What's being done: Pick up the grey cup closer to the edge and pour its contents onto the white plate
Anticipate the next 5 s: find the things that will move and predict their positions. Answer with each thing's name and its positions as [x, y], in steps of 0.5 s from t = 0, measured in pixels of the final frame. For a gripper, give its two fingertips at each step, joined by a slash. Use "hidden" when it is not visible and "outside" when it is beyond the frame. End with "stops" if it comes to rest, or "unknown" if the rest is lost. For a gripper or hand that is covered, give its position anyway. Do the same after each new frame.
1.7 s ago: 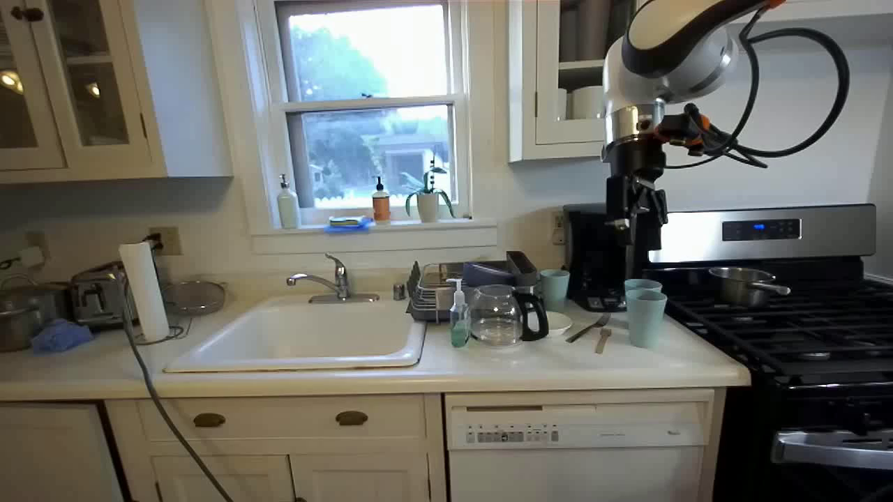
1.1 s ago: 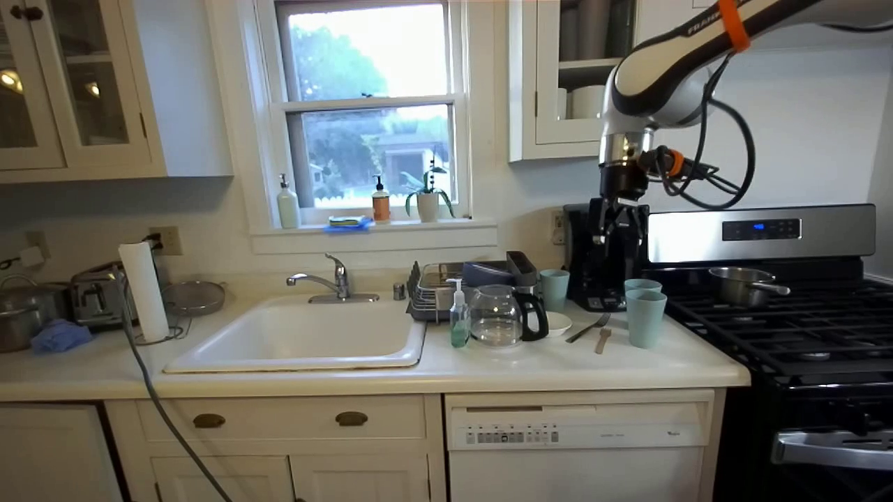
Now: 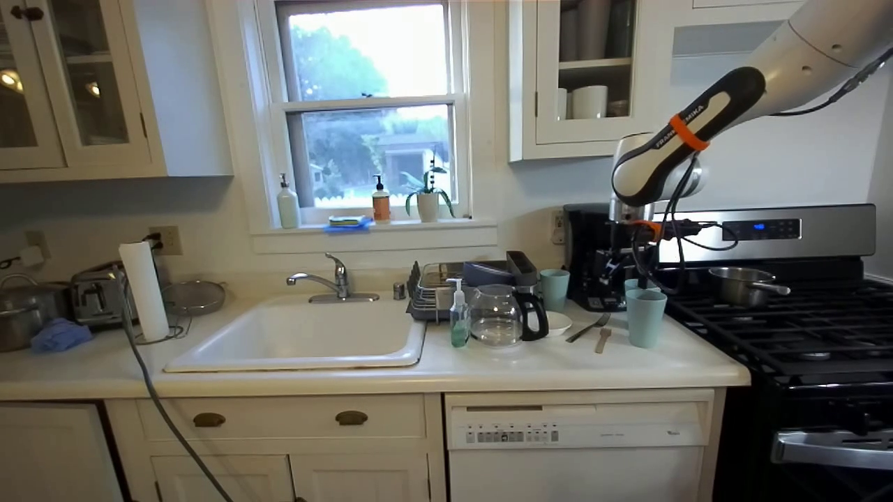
grey-green plastic cup: [645, 318] [645, 318] [644, 319] [643, 319] [636, 290] [597, 276] [553, 264] [531, 257] [517, 253] stops
gripper: [641, 288]/[608, 293] [641, 296]/[613, 301] [637, 303]/[624, 306] [630, 302]/[629, 302] [626, 269]/[624, 270] [588, 246]/[586, 246] [551, 242]/[549, 242] [535, 229]/[534, 228] [529, 234]/[528, 233] stops

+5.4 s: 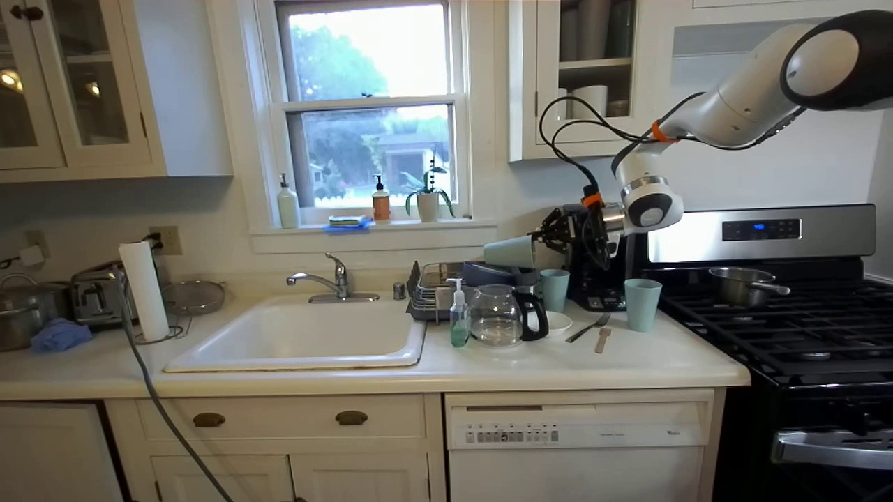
grey-green plastic cup: [509, 252] [509, 255] [508, 257] [507, 256] [506, 256] [505, 256] [504, 254] [515, 241] [538, 238] [562, 237] [588, 239]
gripper: [528, 241]/[528, 240] [527, 248]/[526, 247] [527, 250]/[527, 249] [527, 250]/[527, 249] [526, 248]/[527, 247] [526, 255]/[526, 254] [525, 248]/[525, 247] [534, 232]/[534, 231] [549, 223]/[549, 221] [567, 218]/[566, 216] [590, 217]/[589, 217]

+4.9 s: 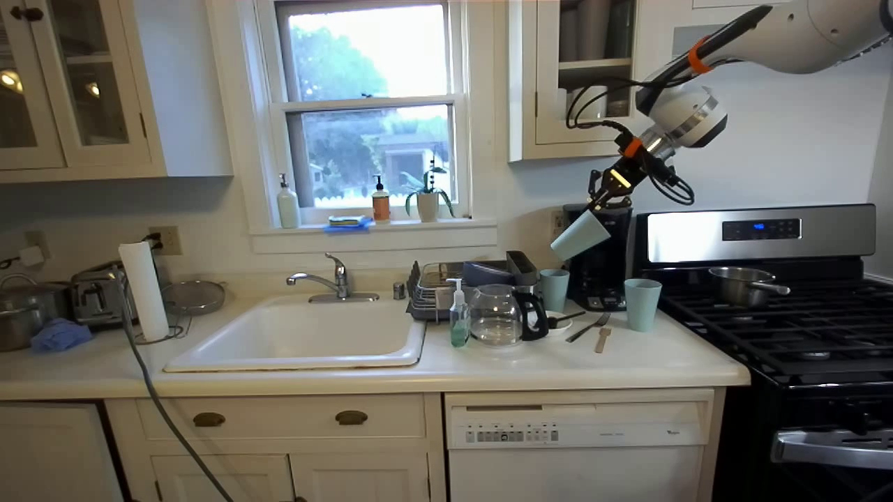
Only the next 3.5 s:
grey-green plastic cup: [579, 236] [613, 250] [647, 272] [659, 287] [657, 300] [655, 317] [652, 324] [652, 325]
gripper: [585, 216]/[585, 215] [604, 225]/[602, 225] [634, 250]/[632, 250] [641, 265]/[640, 265] [641, 278]/[639, 278] [637, 295]/[635, 295] [636, 302]/[631, 302] [656, 271]/[630, 272]

